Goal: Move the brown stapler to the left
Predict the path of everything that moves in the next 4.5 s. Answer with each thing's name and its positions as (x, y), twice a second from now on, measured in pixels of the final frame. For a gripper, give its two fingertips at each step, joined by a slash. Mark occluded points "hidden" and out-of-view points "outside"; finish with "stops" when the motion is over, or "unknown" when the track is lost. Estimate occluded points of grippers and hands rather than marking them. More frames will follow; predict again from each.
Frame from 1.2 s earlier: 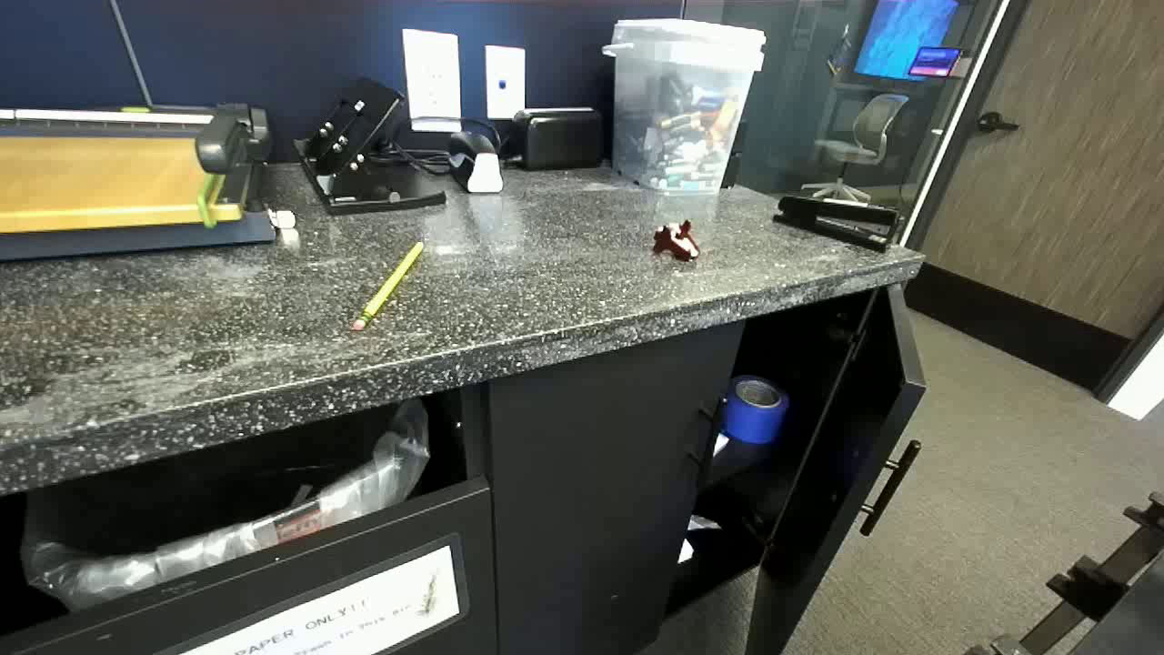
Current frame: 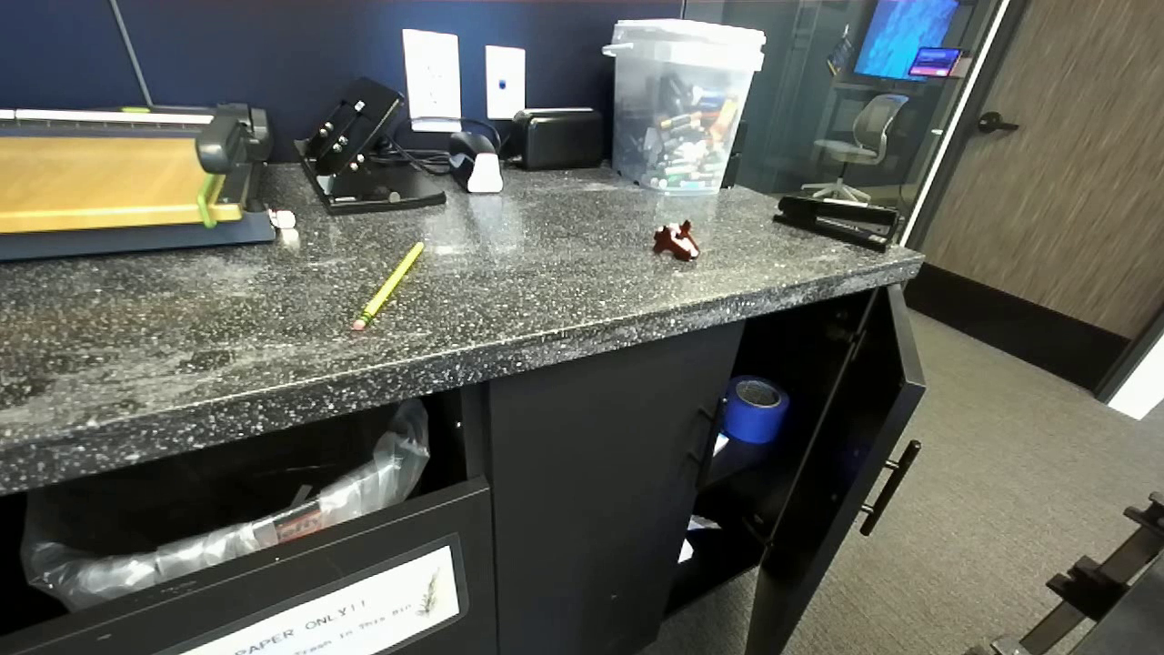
brown staple remover: (677, 240) (677, 240) (677, 240) (677, 240) (677, 240) (689, 244) (678, 240) (622, 244) (563, 261) (551, 274)
gripper: outside (1048, 31)/(959, 32) (817, 132)/(740, 132) (737, 215)/(670, 221) (706, 254)/(650, 262) (696, 257)/(671, 261) (690, 254)/(663, 258) (628, 265)/(597, 266) (572, 279)/(540, 277) (571, 290)/(531, 286)

